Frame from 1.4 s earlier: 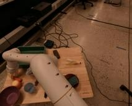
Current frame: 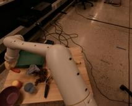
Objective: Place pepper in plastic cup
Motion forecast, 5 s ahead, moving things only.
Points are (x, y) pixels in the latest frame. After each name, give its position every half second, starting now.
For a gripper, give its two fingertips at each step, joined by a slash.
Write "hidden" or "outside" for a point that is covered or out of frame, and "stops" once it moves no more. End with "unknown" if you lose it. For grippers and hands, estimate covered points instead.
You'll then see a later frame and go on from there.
red chili pepper: (14, 70) (14, 77) (14, 81) (14, 81) (15, 79) (15, 79) (16, 80) (16, 81) (16, 79) (16, 77) (15, 80)
robot's right gripper: (10, 69)/(9, 70) (9, 76)/(8, 76) (8, 81)/(7, 82) (11, 82)/(11, 82) (12, 80)/(12, 80) (11, 79)/(11, 79) (13, 80)/(13, 81) (13, 81)/(12, 82) (13, 79)/(13, 80) (12, 77)/(12, 77) (12, 79)/(12, 80)

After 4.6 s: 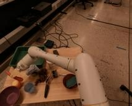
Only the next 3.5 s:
red chili pepper: (15, 77) (15, 80) (17, 81) (19, 82) (21, 83) (22, 83) stops
robot's right gripper: (13, 77)/(12, 78) (12, 80)/(12, 81) (15, 81)/(15, 82) (17, 82)/(17, 83) (19, 83)/(19, 83) (20, 83)/(20, 84) (21, 82)/(19, 85) (23, 80)/(18, 87)

